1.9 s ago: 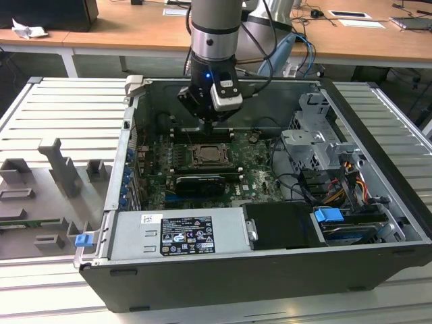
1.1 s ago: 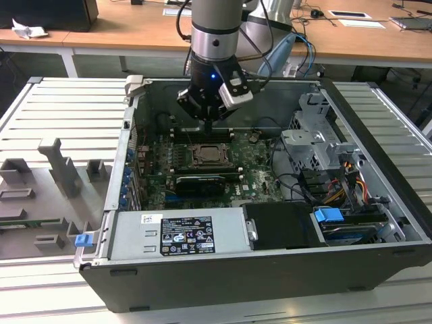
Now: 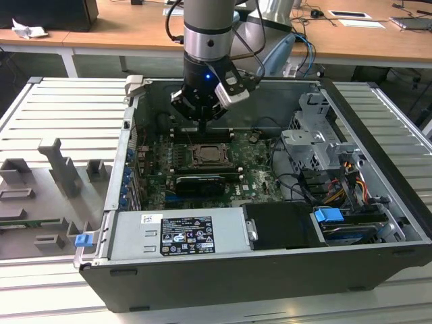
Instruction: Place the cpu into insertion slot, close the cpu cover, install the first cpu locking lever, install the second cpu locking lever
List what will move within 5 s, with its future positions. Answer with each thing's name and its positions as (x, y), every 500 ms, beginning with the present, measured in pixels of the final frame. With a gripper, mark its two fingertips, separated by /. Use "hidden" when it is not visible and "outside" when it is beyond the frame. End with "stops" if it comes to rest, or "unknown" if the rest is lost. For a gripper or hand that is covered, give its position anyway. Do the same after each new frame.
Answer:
gripper: (201, 136)/(201, 136) (199, 136)/(199, 136) (193, 137)/(192, 137) (186, 136)/(186, 136) (181, 136)/(181, 136) (180, 135)/(179, 135) (178, 133)/(178, 133) (178, 131)/(178, 131) (180, 131)/(180, 131) stops

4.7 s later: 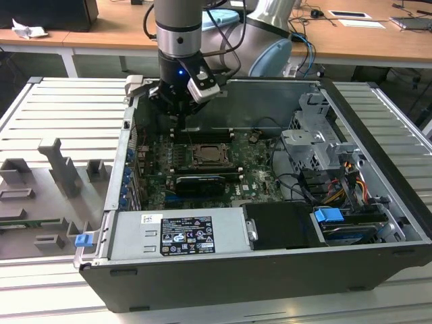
metal CPU locking lever: (190, 138) (191, 138) (191, 138) (193, 137) (200, 138) (207, 138) stops
gripper: (182, 131)/(181, 131) (184, 131)/(184, 131) (186, 132)/(186, 132) (189, 132)/(189, 132) (191, 133)/(190, 133) (192, 133)/(192, 133) (193, 133)/(193, 133) (194, 132)/(194, 132) (194, 132)/(194, 132) stops

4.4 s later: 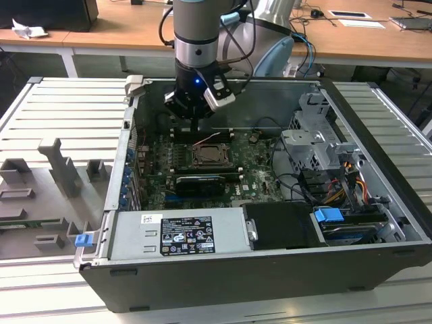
gripper: (194, 133)/(194, 133) (195, 135)/(194, 135) (199, 136)/(199, 136) (200, 137)/(200, 137) (201, 137)/(200, 137) (201, 137)/(201, 137) (203, 137)/(203, 137) (205, 138)/(205, 138) (208, 139)/(208, 139) (213, 140)/(212, 140) (214, 141)/(214, 141)

